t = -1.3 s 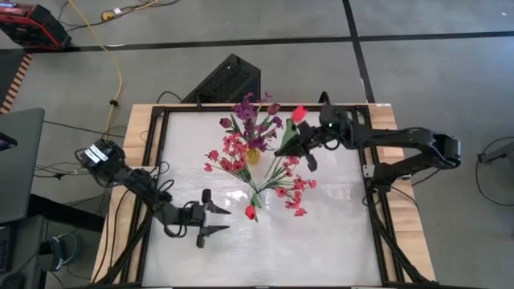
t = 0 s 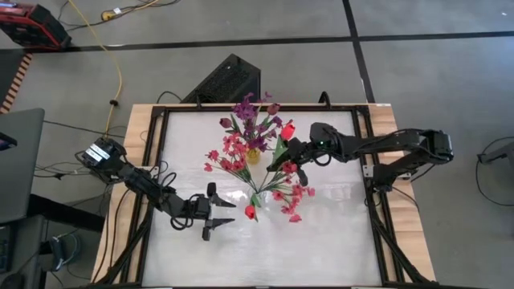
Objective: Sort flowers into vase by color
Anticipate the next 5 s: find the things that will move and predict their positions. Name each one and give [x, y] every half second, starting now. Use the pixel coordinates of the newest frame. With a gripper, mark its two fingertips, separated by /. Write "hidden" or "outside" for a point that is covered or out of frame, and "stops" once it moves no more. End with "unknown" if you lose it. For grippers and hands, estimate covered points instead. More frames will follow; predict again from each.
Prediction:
red tulip with green stem: [281, 146] [274, 153] [272, 155] [270, 156] [269, 158] [267, 163] [268, 168] [269, 173] stops
robot's left gripper: [236, 207]/[235, 219] [236, 208]/[235, 220] [236, 202]/[236, 214] [237, 192]/[239, 202] [247, 195]/[250, 206] [250, 192]/[253, 203] [250, 193]/[253, 203] [250, 193]/[253, 203] [250, 194]/[252, 205] [233, 189]/[234, 202] [213, 179]/[214, 190]
robot's right gripper: [268, 169]/[267, 169] [262, 172]/[262, 172] [261, 175]/[261, 174] [260, 176]/[260, 176] [260, 177]/[260, 177] [261, 181]/[261, 181] [259, 187]/[259, 186] [263, 187]/[260, 180] [287, 174]/[284, 163] [315, 179]/[313, 169] [311, 181]/[310, 171]

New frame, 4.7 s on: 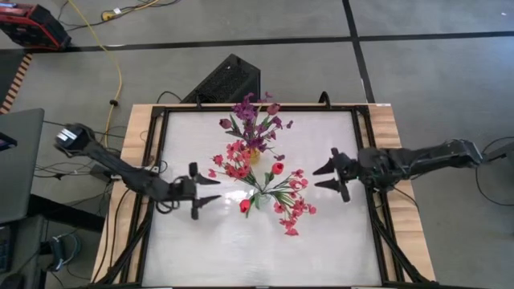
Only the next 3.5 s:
robot's left gripper: [221, 184]/[222, 196] [213, 177]/[213, 188] [204, 169]/[205, 180] [198, 168]/[199, 178] stops
robot's right gripper: [315, 185]/[313, 174] [310, 177]/[311, 167] [310, 166]/[312, 158] [312, 166]/[313, 164] stops

